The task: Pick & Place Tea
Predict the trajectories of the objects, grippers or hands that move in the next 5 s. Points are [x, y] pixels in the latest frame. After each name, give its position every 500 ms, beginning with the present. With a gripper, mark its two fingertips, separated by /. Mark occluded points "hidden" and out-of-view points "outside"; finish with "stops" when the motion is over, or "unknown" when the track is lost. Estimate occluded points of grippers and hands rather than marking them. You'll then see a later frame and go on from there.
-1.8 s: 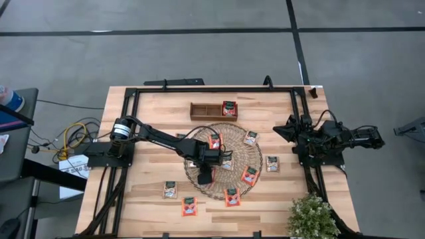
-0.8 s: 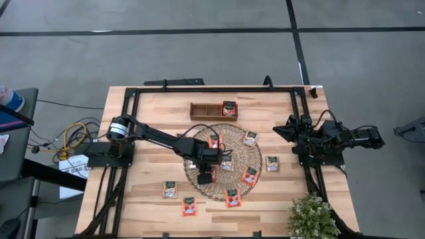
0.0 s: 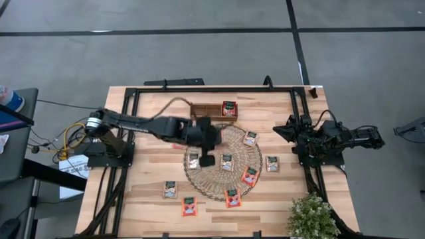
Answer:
robot's left gripper: [220, 141]/[220, 141] [226, 108]/[226, 108] [232, 102]/[232, 102] [229, 103]/[229, 103] [228, 108]/[228, 108] [230, 106]/[230, 106] [229, 108]/[229, 108] [230, 107]/[230, 107] [231, 106]/[231, 107] [227, 104]/[227, 111] [218, 121]/[218, 127]

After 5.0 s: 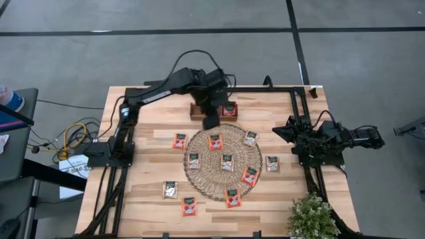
robot's left gripper: [218, 121]/[218, 127] [211, 136]/[211, 145] [223, 152]/[223, 160] [202, 152]/[203, 158] [178, 143]/[177, 149] [165, 145]/[164, 151] stops
robot's right gripper: [272, 129]/[272, 129] [272, 129]/[272, 129] [272, 129]/[272, 129] [272, 129]/[272, 129] [278, 127]/[278, 127] [271, 131]/[271, 131] [264, 131]/[264, 131] [253, 131]/[255, 129] [252, 134]/[256, 129] stops

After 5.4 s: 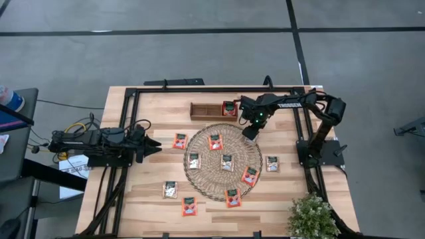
beige tea packet: [251, 137] [253, 137] [255, 136] [256, 135] [256, 134] [256, 134] [255, 134] [255, 131] [253, 127] [251, 124] hidden
robot's left gripper: [162, 145]/[162, 149] [162, 145]/[162, 149] [162, 145]/[162, 149] [162, 145]/[162, 149] [162, 145]/[162, 149] [162, 145]/[162, 149] [162, 145]/[162, 149] [162, 145]/[162, 149] [163, 143]/[162, 147] [163, 140]/[162, 144] [165, 134]/[164, 137]
robot's right gripper: [251, 135]/[254, 131] [251, 135]/[255, 131] [256, 132]/[259, 128] [254, 129]/[257, 126] [257, 134]/[260, 129] [258, 136]/[261, 131] [258, 132]/[260, 130] [260, 132]/[260, 132] [259, 125]/[259, 124] [252, 119]/[252, 119] [235, 111]/[235, 111]

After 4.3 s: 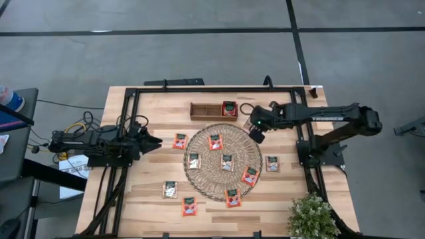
beige tea packet: [251, 124] hidden hidden hidden [201, 131] stops
robot's left gripper: [163, 141]/[162, 145] [163, 135]/[162, 139] [171, 131]/[169, 134] [185, 128]/[185, 132] [201, 128]/[203, 133] [200, 128]/[202, 133] [199, 125]/[202, 130] [201, 126]/[204, 131] [201, 123]/[204, 128] [203, 126]/[203, 126] [203, 127]/[203, 127]
robot's right gripper: [257, 122]/[257, 122] [244, 111]/[244, 111] [220, 113]/[220, 113] [209, 120]/[209, 120] [209, 126]/[209, 126] [211, 128]/[211, 128] [210, 130]/[210, 130] [209, 127]/[209, 127] [209, 129]/[209, 129] stops

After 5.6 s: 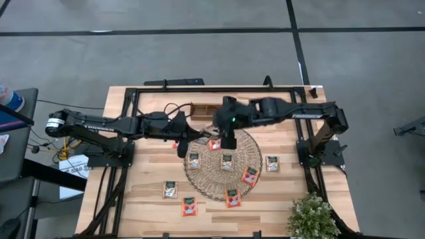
beige tea packet: [207, 133] [208, 133] [208, 132] [209, 131] [210, 131] [210, 130] [211, 130] [211, 128] [212, 125] [216, 112] hidden
robot's left gripper: [204, 135]/[204, 135] [205, 135]/[205, 135] [205, 133]/[205, 133] [207, 132]/[207, 132] [208, 132]/[208, 132] [208, 131]/[208, 131] [208, 130]/[208, 130] [208, 127]/[208, 128] [201, 124]/[203, 132] [177, 131]/[180, 138] [170, 127]/[174, 133]
robot's right gripper: [214, 130]/[214, 119] [213, 134]/[210, 125] [212, 133]/[209, 125] [211, 135]/[209, 127] [212, 134]/[211, 129] [212, 133]/[211, 131] [212, 129]/[212, 129] [212, 128]/[212, 128] [215, 124]/[215, 124] [219, 110]/[219, 110] [215, 103]/[215, 103]

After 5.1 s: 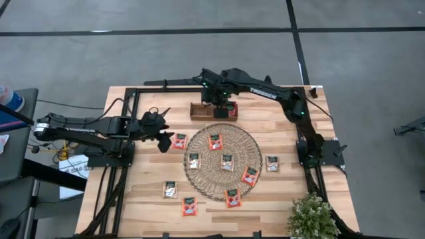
robot's left gripper: [170, 127]/[174, 133] [169, 130]/[171, 136] [169, 133]/[171, 138] [169, 133]/[171, 139] [169, 133]/[171, 139] [169, 133]/[171, 139] [169, 134]/[171, 140] [170, 134]/[171, 140] stops
robot's right gripper: [215, 103]/[215, 103] [213, 108]/[213, 108] [213, 105]/[213, 105] [214, 102]/[214, 102] [214, 104]/[214, 104] [215, 106]/[215, 106] [214, 107]/[214, 107] [214, 108]/[214, 106] [213, 97]/[213, 91] [229, 115]/[229, 110] [264, 142]/[264, 137]

